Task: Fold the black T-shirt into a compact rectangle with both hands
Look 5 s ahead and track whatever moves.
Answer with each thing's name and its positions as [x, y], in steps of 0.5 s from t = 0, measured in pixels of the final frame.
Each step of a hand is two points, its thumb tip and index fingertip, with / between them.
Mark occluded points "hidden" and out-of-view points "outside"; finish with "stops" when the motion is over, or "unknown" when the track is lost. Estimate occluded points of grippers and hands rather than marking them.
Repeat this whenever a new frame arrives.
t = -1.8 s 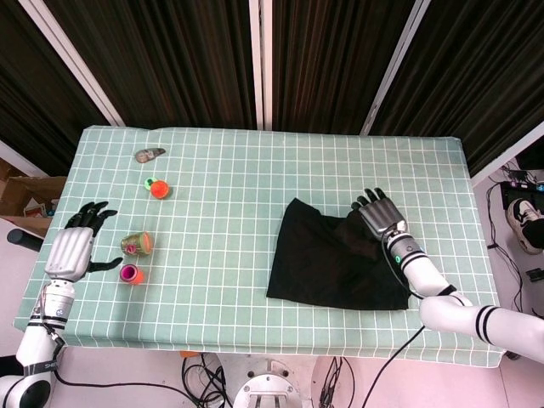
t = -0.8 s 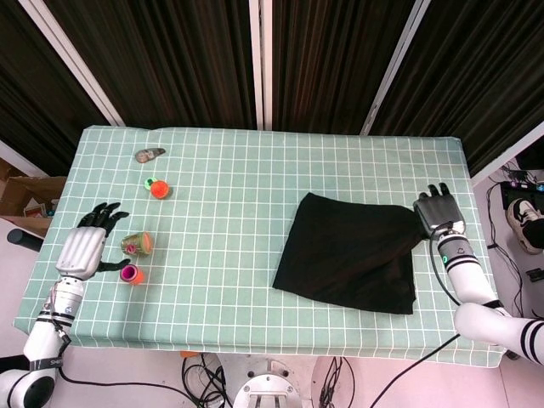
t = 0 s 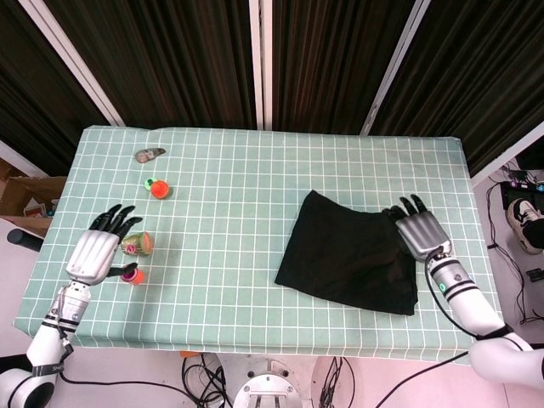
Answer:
black T-shirt: [350, 256] [350, 256] [350, 256] [350, 256] [342, 255] [305, 257] [277, 260] [277, 260] [277, 260] [279, 261] [282, 262]
left robot hand: [137, 265]/[142, 219] [136, 270]/[141, 224] [136, 270]/[141, 224] [137, 270]/[141, 223] [134, 270]/[137, 223] [129, 269]/[132, 223] [146, 268]/[157, 229] [184, 266]/[205, 238] [200, 265]/[223, 238] [218, 269]/[240, 244] [222, 273]/[243, 251]
right robot hand: [396, 238]/[383, 211] [399, 278]/[388, 254] [408, 287]/[395, 257] [422, 290]/[410, 250] [412, 284]/[400, 245] [373, 276]/[359, 238] [383, 264]/[373, 222] [437, 258]/[432, 210] [444, 263]/[442, 215] [449, 265]/[450, 217] [450, 263]/[451, 216]

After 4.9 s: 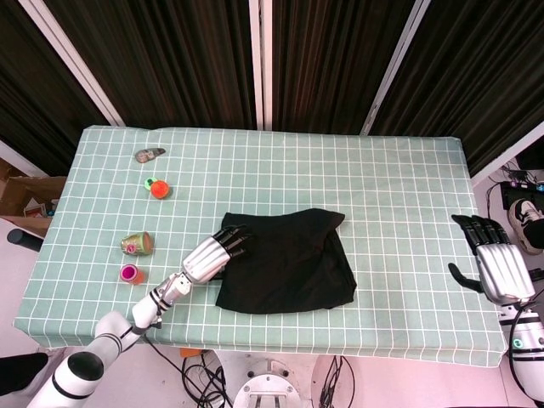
black T-shirt: [285, 262] [263, 264] [235, 261] [230, 258] [242, 258] [249, 258] stops
left robot hand: [225, 274]/[246, 251] [204, 271]/[224, 249] [180, 262]/[201, 241] [194, 253]/[212, 234] [234, 249]/[250, 231] [260, 249]/[274, 230] [268, 256]/[281, 239] [259, 265]/[277, 239] [203, 256]/[216, 222] [162, 260]/[171, 227] [157, 270]/[166, 239]
right robot hand: [450, 263]/[451, 216] [449, 261]/[452, 213] [451, 264]/[455, 216] [459, 268]/[466, 220] [466, 270]/[474, 223] [468, 271]/[476, 224] [469, 270]/[478, 224] [460, 268]/[467, 222] [405, 254]/[393, 219] [303, 247]/[277, 223] [270, 248]/[249, 225]

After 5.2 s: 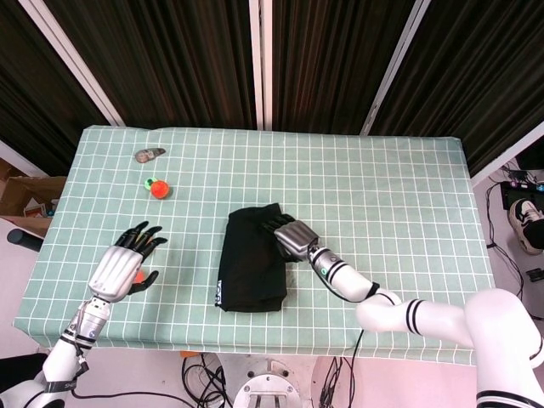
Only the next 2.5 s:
left robot hand: [157, 272]/[167, 241] [159, 271]/[168, 240] [162, 273]/[171, 241] [157, 270]/[166, 238] [147, 271]/[155, 239] [127, 268]/[129, 234]
right robot hand: [279, 247]/[263, 224] [286, 276]/[264, 257] [298, 314]/[274, 300] [298, 290]/[274, 271] [280, 265]/[263, 246] [291, 257]/[275, 232]

